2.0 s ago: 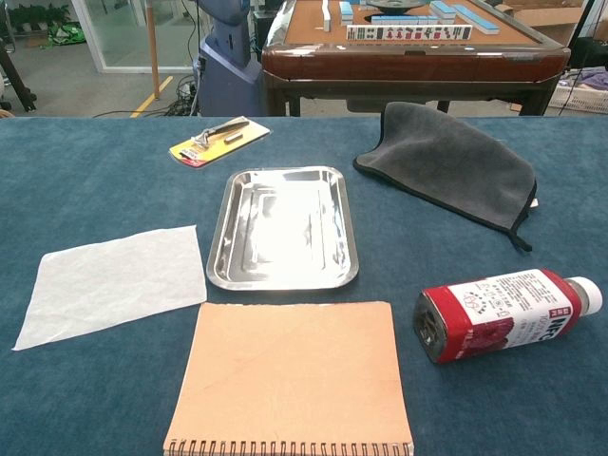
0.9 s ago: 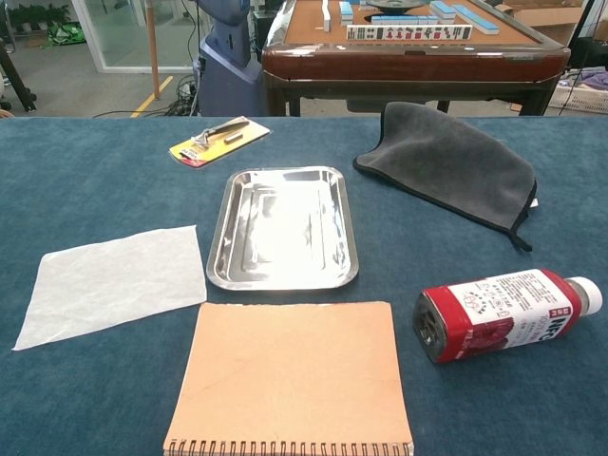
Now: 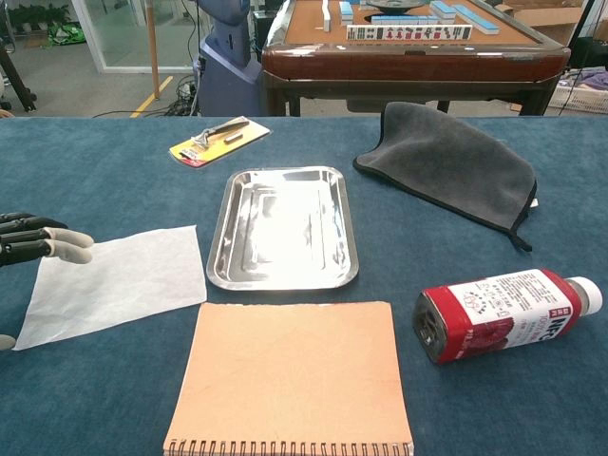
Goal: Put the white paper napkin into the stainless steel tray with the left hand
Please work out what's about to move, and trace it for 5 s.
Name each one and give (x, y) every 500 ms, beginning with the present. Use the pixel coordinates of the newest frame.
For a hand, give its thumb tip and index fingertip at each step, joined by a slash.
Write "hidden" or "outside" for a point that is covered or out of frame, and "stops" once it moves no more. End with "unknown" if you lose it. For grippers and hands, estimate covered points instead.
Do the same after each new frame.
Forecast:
white paper napkin: (114, 284) (114, 284) (114, 284) (116, 282) (114, 276) (120, 269) (123, 258) (118, 226) (133, 161) (210, 166) (260, 213)
five-fingered robot hand: (13, 343)/(89, 257) (8, 351)/(84, 270) (14, 353)/(89, 275) (18, 349)/(90, 269) (26, 331)/(87, 259) (48, 311)/(87, 261) (64, 276)/(84, 254) (62, 224)/(68, 209) (87, 149)/(68, 141) (183, 162)/(169, 155) (255, 217)/(256, 204)

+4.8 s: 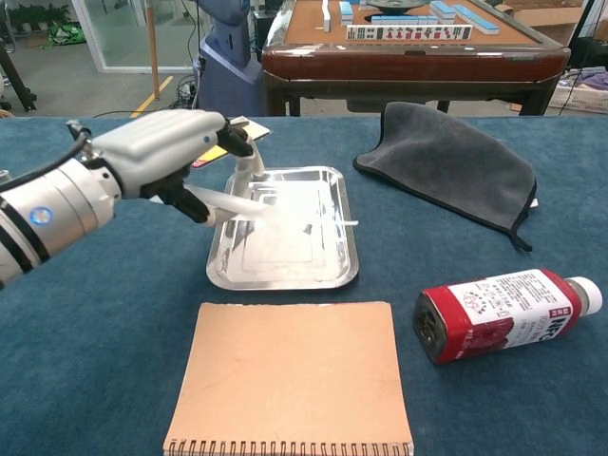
white paper napkin: (255, 207) (268, 222) (274, 228) (274, 228) (274, 228) (274, 228) (267, 228) (256, 227) (251, 226) stops
five-fingered robot hand: (243, 208)/(235, 202) (272, 230)/(288, 206) (272, 224)/(299, 194) (272, 205)/(313, 182) (287, 210)/(332, 193) (299, 222)/(340, 209) (294, 219)/(328, 208) (278, 209)/(306, 200) (266, 199)/(295, 191) (190, 198)/(225, 193) (144, 223)/(182, 218)

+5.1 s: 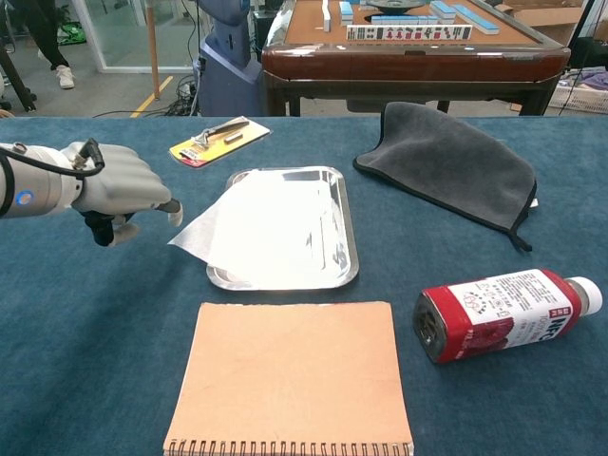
white paper napkin: (251, 226) (253, 226) (264, 226) (274, 226) (281, 228) stops
five-fingered robot hand: (138, 229)/(176, 224) (142, 243)/(177, 241) (156, 249)/(192, 246) (172, 255)/(209, 252) (184, 252)/(220, 249) (199, 257)/(237, 255) (212, 270)/(249, 266) (224, 276)/(261, 272) (170, 200)/(218, 181) outside outside

